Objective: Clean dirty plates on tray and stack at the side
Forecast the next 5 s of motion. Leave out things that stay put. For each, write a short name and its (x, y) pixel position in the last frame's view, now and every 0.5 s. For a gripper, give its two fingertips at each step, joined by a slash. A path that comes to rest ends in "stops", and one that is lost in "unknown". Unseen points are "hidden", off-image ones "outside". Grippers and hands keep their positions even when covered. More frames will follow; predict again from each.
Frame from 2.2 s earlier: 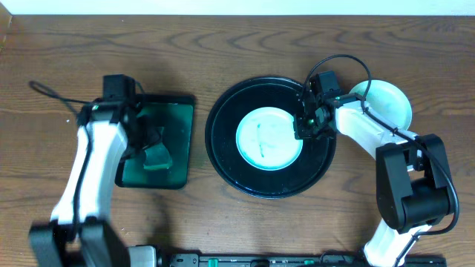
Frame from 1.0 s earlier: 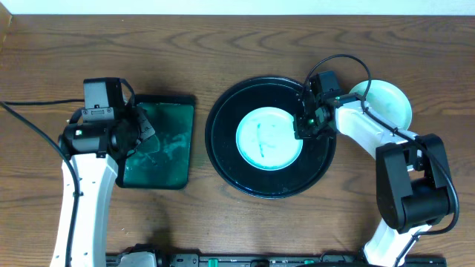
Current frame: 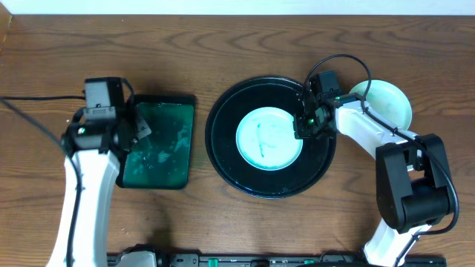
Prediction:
green sponge: (134, 134) (217, 135) (248, 142) (266, 141) (259, 142) (257, 140) (271, 140) (261, 141) (220, 129) (162, 144) (154, 147)
mint green plate: (269, 139) (269, 139) (269, 139) (269, 139) (269, 139) (269, 139) (269, 139) (269, 139) (269, 139) (269, 139) (248, 124)
robot's left gripper: (129, 129)/(131, 129) (218, 123)/(220, 123) (250, 134)/(252, 134) (272, 132)/(274, 131) (270, 143)/(271, 143) (249, 130)/(251, 130) (288, 137)/(289, 136) (262, 150)/(264, 149) (210, 118)/(211, 117) (147, 141)/(149, 140) (131, 138)/(151, 125)

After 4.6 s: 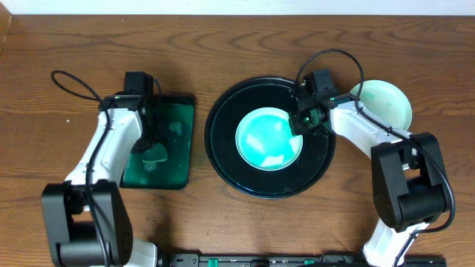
mint green plate: (269, 139) (243, 120) (188, 106) (156, 89) (161, 81) (165, 80) (191, 78) (235, 76) (328, 98) (379, 109) (379, 110)
robot's left gripper: (145, 142)/(151, 139) (126, 139)/(148, 126) (115, 159)/(143, 141) stops
robot's right gripper: (294, 125)/(294, 125) (282, 118)/(282, 118) (195, 75)/(195, 75) (175, 78)/(175, 78) (179, 74)/(179, 74) (181, 73)/(181, 73) (191, 78)/(191, 78) (267, 62)/(267, 62) (418, 102)/(418, 102) (400, 105)/(409, 114) (334, 88)/(368, 84)

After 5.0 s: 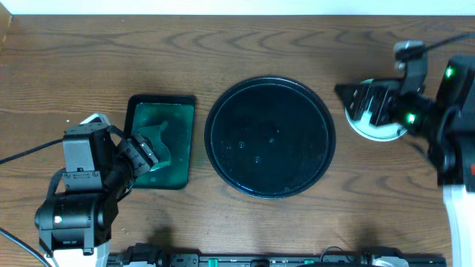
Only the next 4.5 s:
robot's left gripper: (115, 161)/(145, 142) (115, 161)/(145, 142) (115, 161)/(145, 142) (115, 161)/(145, 142) (115, 161)/(145, 142) (115, 161)/(145, 142) (110, 147)/(140, 129) (123, 153)/(149, 144) (133, 157)/(158, 149) (133, 157)/(158, 149)
robot's right gripper: (334, 88)/(368, 84) (336, 132)/(378, 117) (353, 162)/(401, 151) (337, 163)/(377, 154) (334, 156)/(375, 148) stops

